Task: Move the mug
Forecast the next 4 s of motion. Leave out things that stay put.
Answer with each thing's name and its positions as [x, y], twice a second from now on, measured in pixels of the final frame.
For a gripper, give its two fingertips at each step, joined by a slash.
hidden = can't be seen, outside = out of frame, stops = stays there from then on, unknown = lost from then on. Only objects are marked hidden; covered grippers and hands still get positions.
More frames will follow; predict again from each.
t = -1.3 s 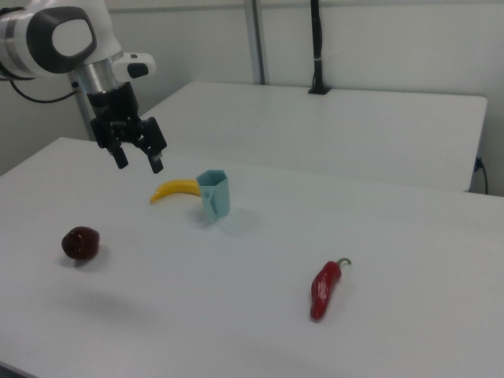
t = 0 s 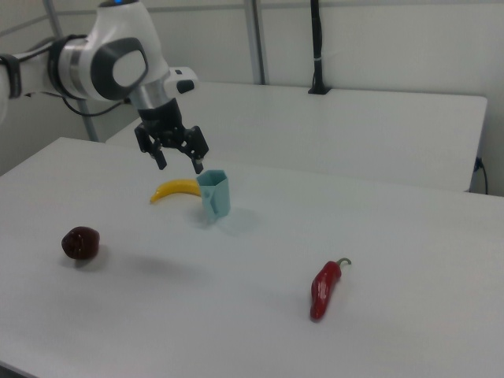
teal mug: [214, 195] [214, 195] [214, 194] [214, 194] [214, 190] [215, 177] [202, 201] [194, 227] [187, 253]
gripper: [199, 172]/[165, 168] [220, 190]/[189, 187] [223, 207]/[195, 205] [217, 209]/[203, 208] [211, 207]/[202, 207] [211, 187]/[203, 186] [193, 215]/[185, 213] [179, 258]/[171, 256] [180, 267]/[166, 262]

